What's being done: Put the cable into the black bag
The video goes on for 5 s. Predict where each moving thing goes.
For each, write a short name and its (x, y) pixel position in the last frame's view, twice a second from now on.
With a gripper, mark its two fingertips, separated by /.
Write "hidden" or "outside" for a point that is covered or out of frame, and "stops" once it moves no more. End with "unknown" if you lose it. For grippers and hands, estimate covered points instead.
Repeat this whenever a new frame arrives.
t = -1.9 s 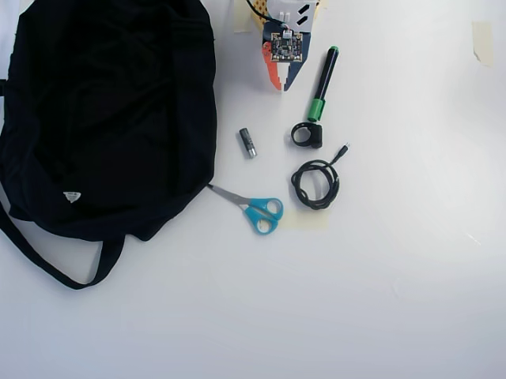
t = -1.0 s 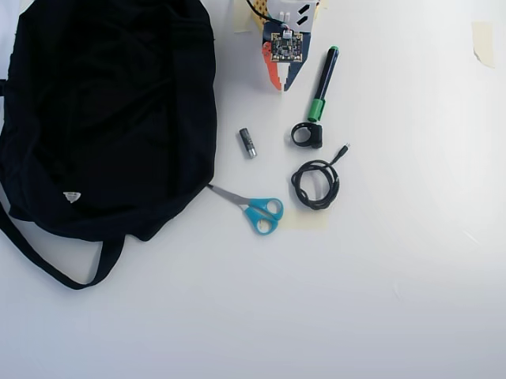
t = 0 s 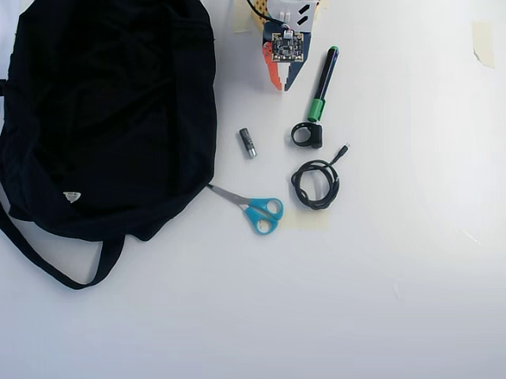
gripper: (287, 91)/(287, 91) (297, 106)/(297, 106) (325, 136)/(325, 136) (342, 199)/(342, 199) (333, 222)/(333, 222) (328, 222)/(328, 222) (320, 211)/(320, 211) (336, 180)/(336, 180) (339, 170)/(339, 170) (336, 183)/(328, 195) (336, 194)/(330, 209)

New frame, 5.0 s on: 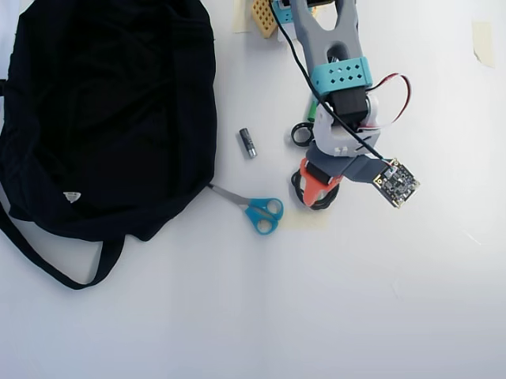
coiled black cable: (317, 182) (317, 182) (317, 182) (319, 181) (319, 181) (319, 180) (319, 180) (321, 171) (329, 168) (341, 173) (356, 178)
gripper: (336, 194)/(330, 209) (335, 193)/(330, 209) (332, 189)/(328, 207) (329, 186)/(325, 212) (325, 186)/(322, 211) (321, 187)/(317, 209) (321, 187)/(318, 202) (321, 187)/(320, 192) (321, 187)/(321, 188) (335, 193)/(335, 194) (352, 201)/(351, 203)

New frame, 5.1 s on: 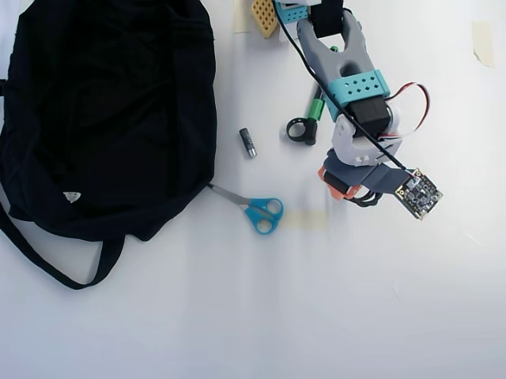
coiled black cable: (360, 179) (375, 175) (321, 188) (265, 189) (205, 173) (139, 135) (91, 91) (91, 86) (106, 96) stops
gripper: (353, 199)/(352, 201) (360, 188)/(359, 189) (312, 198)/(310, 199) (246, 190)/(245, 191) (182, 167)/(180, 167) (128, 131)/(126, 131) (85, 93)/(84, 92) (84, 83)/(82, 82) (93, 59)/(71, 41) (241, 120)/(241, 120) (267, 91)/(267, 91)

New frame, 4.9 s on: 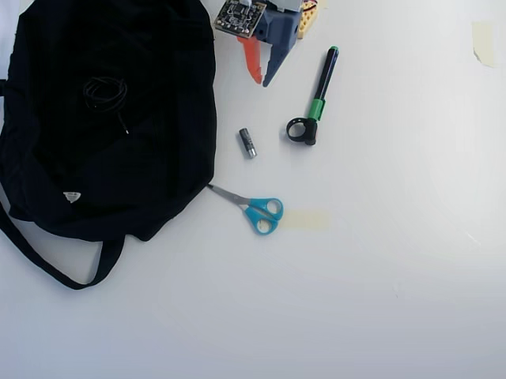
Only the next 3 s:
gripper: (264, 95)/(264, 95) (273, 79)/(273, 79) (277, 97)/(277, 97) (290, 98)/(290, 98) (294, 91)/(294, 91) stops

